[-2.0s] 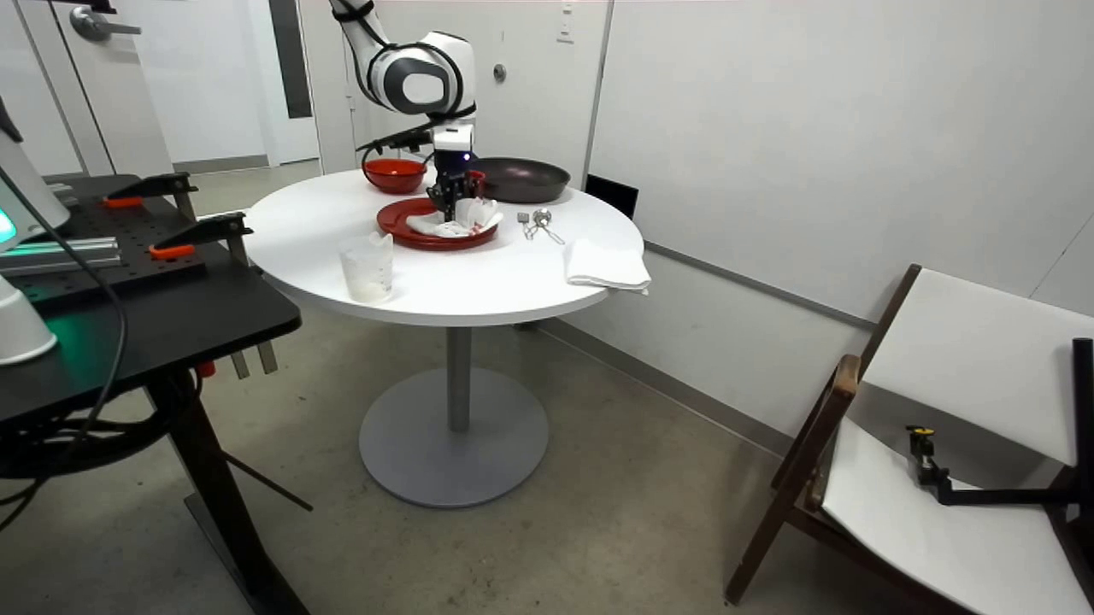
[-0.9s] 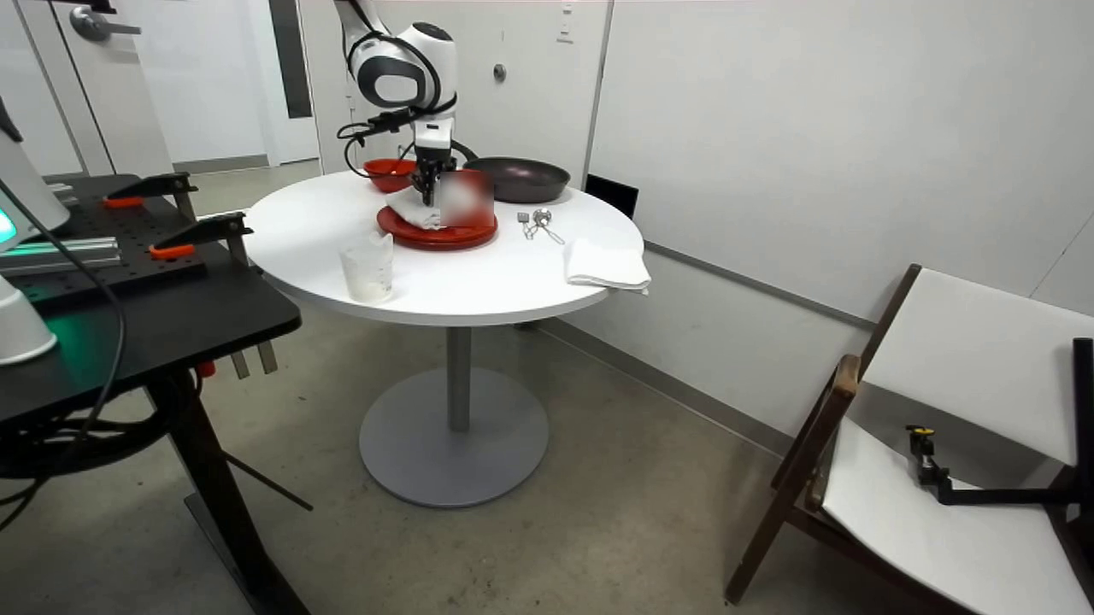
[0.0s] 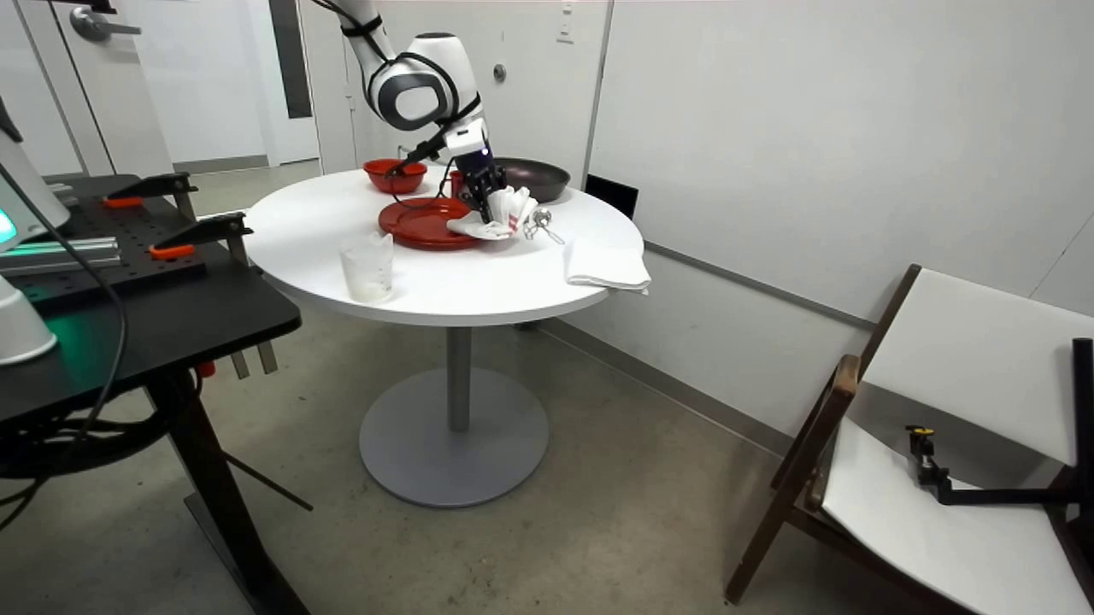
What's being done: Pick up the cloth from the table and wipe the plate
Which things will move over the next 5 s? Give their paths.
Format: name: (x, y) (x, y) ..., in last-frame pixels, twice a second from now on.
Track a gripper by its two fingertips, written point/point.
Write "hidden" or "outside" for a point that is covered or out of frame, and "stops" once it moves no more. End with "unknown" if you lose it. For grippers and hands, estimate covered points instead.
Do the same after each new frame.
white cloth with red stripes: (496, 215) (489, 215) (480, 215) (467, 216) (452, 219) (436, 216) (433, 210) (445, 209) (462, 214) (452, 217) (433, 217)
gripper: (490, 222)/(495, 218) (491, 221)/(497, 216) (476, 223)/(483, 219) (467, 225)/(474, 221) (445, 227)/(453, 225) (430, 223)/(437, 221) (430, 211)/(436, 209) (445, 215)/(451, 212) (459, 221)/(465, 218) (450, 222)/(456, 220) (426, 221)/(433, 220)

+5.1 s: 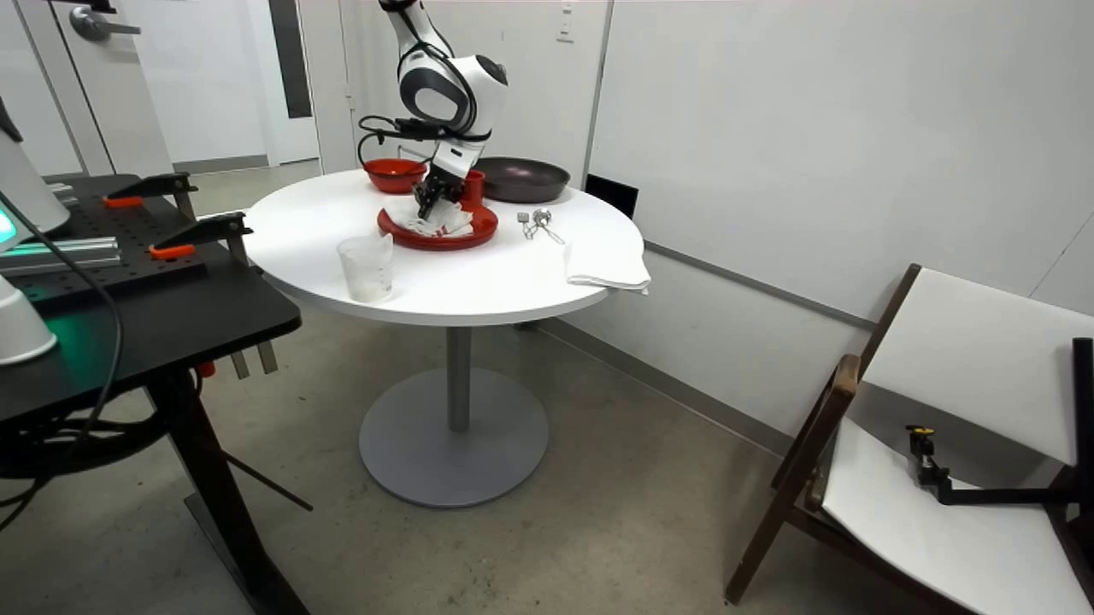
white cloth with red stripes: (431, 217) (420, 214) (438, 217) (448, 214) (447, 202) (424, 184) (393, 183) (358, 189) (335, 197) (326, 201) (326, 204)
gripper: (423, 221)/(430, 220) (415, 219)/(422, 218) (434, 224)/(440, 222) (450, 224)/(456, 222) (445, 202)/(450, 200) (420, 180)/(424, 178) (393, 180)/(395, 178) (358, 186)/(357, 184) (335, 197)/(331, 194) stops

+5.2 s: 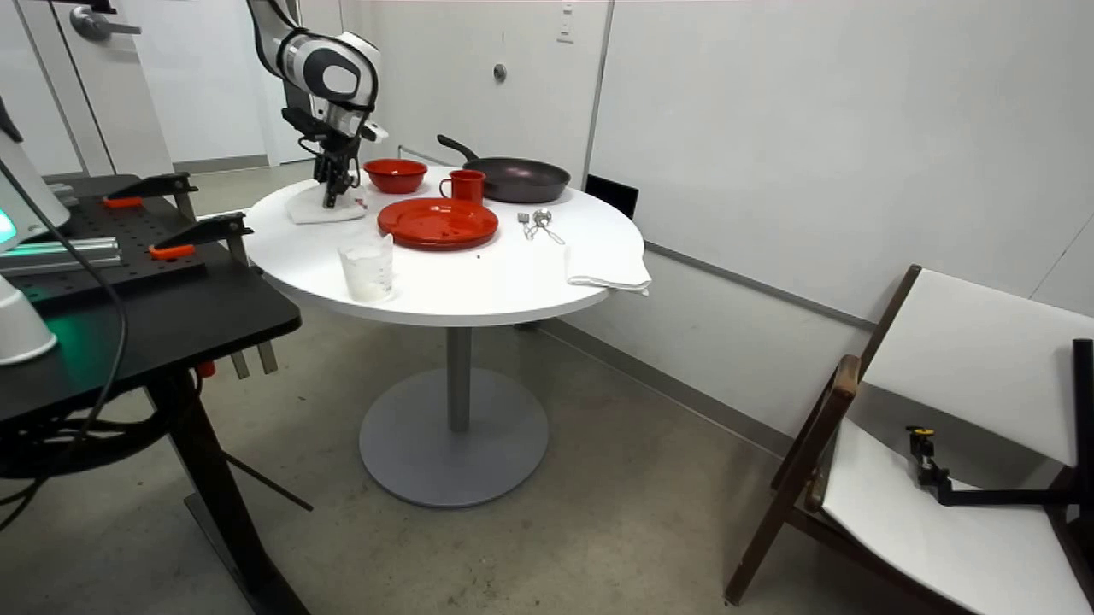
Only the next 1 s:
gripper: (330, 208)/(325, 204) (335, 206)/(327, 198) (349, 191)/(332, 179)

